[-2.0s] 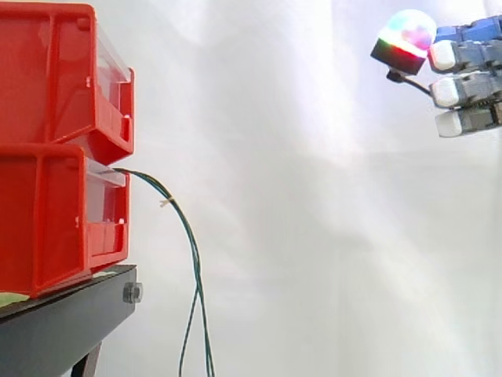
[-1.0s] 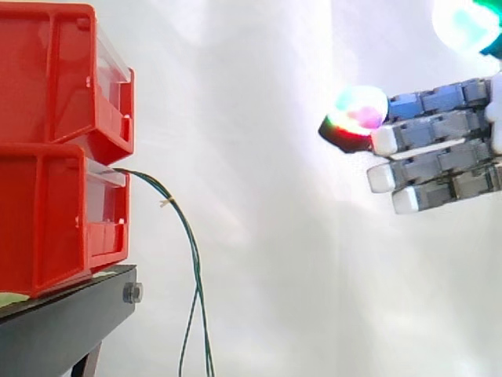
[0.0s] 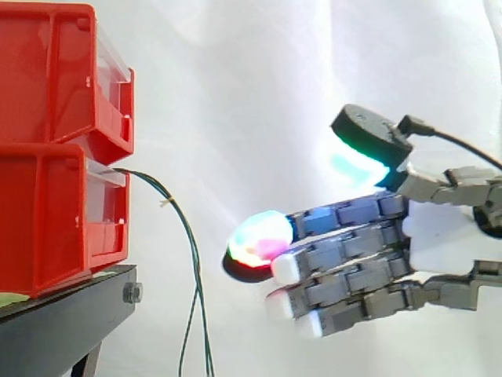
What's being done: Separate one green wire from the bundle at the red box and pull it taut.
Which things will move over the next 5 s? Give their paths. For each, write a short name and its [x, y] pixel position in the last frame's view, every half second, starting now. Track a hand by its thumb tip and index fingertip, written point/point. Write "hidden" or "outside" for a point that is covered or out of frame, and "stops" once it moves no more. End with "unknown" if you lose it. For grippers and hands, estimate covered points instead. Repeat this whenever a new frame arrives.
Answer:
green wire: [195, 250] [193, 251] [191, 250] [194, 248] [196, 248] [190, 247] [185, 249] [179, 251] [177, 252] [167, 253] [161, 253]
green wire: [196, 253] [194, 253] [183, 253] [182, 252] [185, 251] [179, 251] [174, 252] [169, 253] [170, 254] [161, 254] [155, 254]
green wire: [194, 253] [192, 253] [179, 254] [174, 253] [174, 253] [167, 253] [164, 254] [163, 255] [164, 255] [155, 255] [147, 255]
small beige wire tie: [167, 202] [166, 201] [159, 196] [157, 189] [156, 183] [152, 182] [151, 188] [152, 196] [154, 200] [149, 198] [143, 195]
five-fingered robot hand: [325, 161]/[237, 234] [255, 189]/[167, 268] [226, 197]/[141, 282] [220, 179]/[140, 260] [207, 176]/[144, 238] [200, 160]/[133, 226] [210, 182]/[132, 260] [225, 215]/[134, 305] [214, 234]/[122, 326] [183, 245]/[87, 341] [164, 220]/[81, 327]

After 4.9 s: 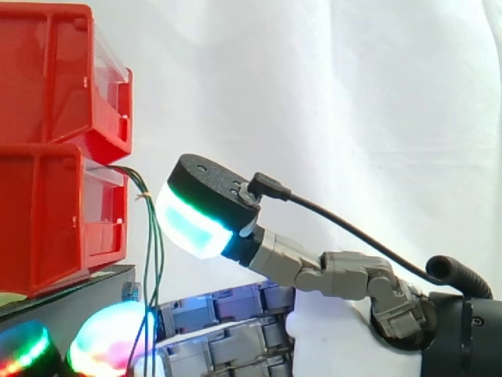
green wire: [162, 253] [155, 253] [152, 253] [172, 253] [176, 253] [179, 253] [176, 253] [173, 253] [178, 252] [197, 248] [213, 243]
green wire: [156, 254] [150, 254] [148, 254] [165, 254] [169, 254] [172, 254] [168, 254] [165, 254] [166, 254] [183, 252] [201, 247]
green wire: [148, 255] [140, 255] [139, 254] [158, 255] [163, 255] [165, 255] [161, 255] [158, 255] [160, 255] [177, 254] [197, 250]
small beige wire tie: [144, 196] [140, 194] [139, 196] [150, 200] [152, 200] [153, 200] [152, 199] [150, 198] [151, 197] [157, 193] [164, 188]
five-fingered robot hand: [165, 221]/[82, 328] [163, 214]/[78, 322] [169, 217]/[83, 321] [204, 247]/[123, 325] [216, 220]/[127, 296] [211, 206]/[109, 294] [199, 224]/[94, 324] [187, 242]/[78, 353] [200, 259]/[81, 357] [216, 246]/[102, 340] [203, 207]/[112, 291]

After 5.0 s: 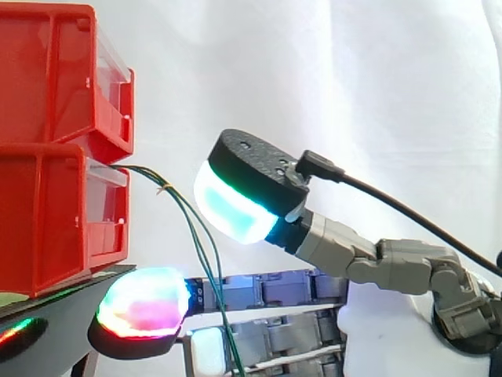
green wire: [213, 243] [213, 243] [251, 226] [254, 217] [265, 205] [285, 186] [302, 163] [303, 161] [304, 160] [303, 158] [300, 156]
green wire: [201, 247] [202, 247] [246, 229] [252, 219] [264, 206] [284, 187] [302, 164] [303, 162] [304, 163] [303, 161] [300, 158]
green wire: [197, 250] [200, 250] [243, 231] [250, 220] [262, 207] [283, 188] [300, 164] [301, 162] [303, 163] [302, 162] [299, 158]
small beige wire tie: [164, 188] [163, 188] [203, 185] hidden hidden [273, 179] [299, 163] stops
five-fingered robot hand: [203, 207]/[112, 291] [189, 214]/[118, 291] [210, 159]/[155, 235] [206, 165]/[162, 213] [214, 158]/[182, 200] [241, 136]/[217, 190] [264, 118]/[246, 163] [263, 129]/[243, 156] [264, 137]/[241, 151] [264, 135]/[242, 149] [262, 128]/[244, 148]

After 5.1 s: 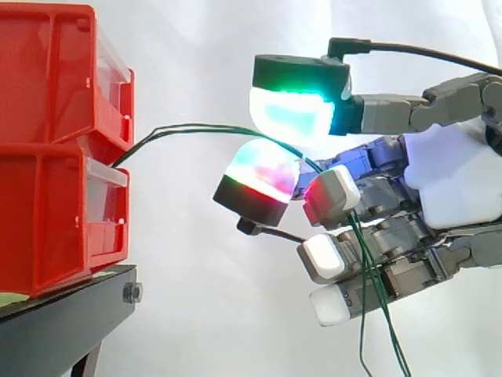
green wire: [300, 156] [305, 157] [303, 155] [304, 151] [307, 145] [303, 141] [309, 137] [304, 130] [307, 130] [305, 133] [310, 134]
green wire: [300, 157] [303, 160] [301, 157] [301, 153] [302, 161] [297, 153] [301, 154] [299, 147] [307, 144] [303, 140] [307, 141]
green wire: [298, 157] [301, 161] [300, 157] [299, 153] [301, 161] [296, 154] [299, 154] [297, 147] [306, 144] [301, 140] [305, 142]
small beige wire tie: [302, 159] [309, 163] [307, 161] [309, 157] hidden [308, 152] hidden [314, 141] [314, 139] stops
five-fingered robot hand: [262, 126]/[245, 148] [265, 134]/[245, 148] [264, 123]/[246, 147] [263, 123]/[250, 144] [268, 139]/[250, 136] [267, 124]/[250, 132] [268, 131]/[251, 124] [266, 97]/[249, 118] [263, 93]/[251, 120] [265, 112]/[255, 123] [267, 108]/[267, 126]

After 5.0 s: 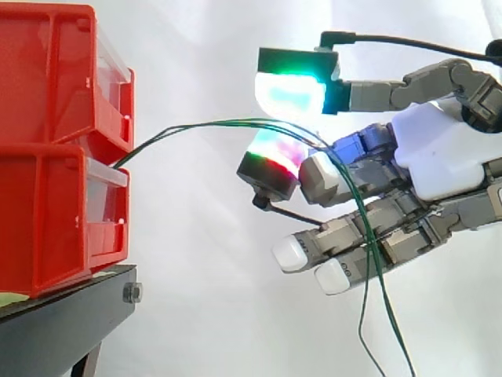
green wire: [310, 134] [311, 133] [310, 131] [312, 131] [312, 132] [311, 140] [313, 152] [314, 163] [301, 181] [291, 208] [287, 211]
green wire: [307, 141] [307, 141] [307, 139] [310, 138] [308, 141] [286, 166] [253, 204] [221, 241] [210, 250] stops
green wire: [305, 142] [306, 142] [305, 140] [308, 139] [306, 142] [273, 168] [221, 209] [170, 250] [162, 258] [153, 258] [153, 258]
small beige wire tie: [318, 140] [318, 139] [317, 136] [319, 138] [317, 142] [298, 174] [272, 225] [246, 276] [236, 288] [235, 293] [234, 293]
five-fingered robot hand: [267, 108]/[267, 126] [267, 114]/[267, 126] [267, 102]/[267, 124] [267, 109]/[268, 125] [267, 117]/[268, 127] [269, 123]/[268, 134] [271, 134]/[269, 147] [273, 145]/[270, 159] [271, 163]/[264, 178] [278, 195]/[269, 210] [279, 199]/[269, 215]

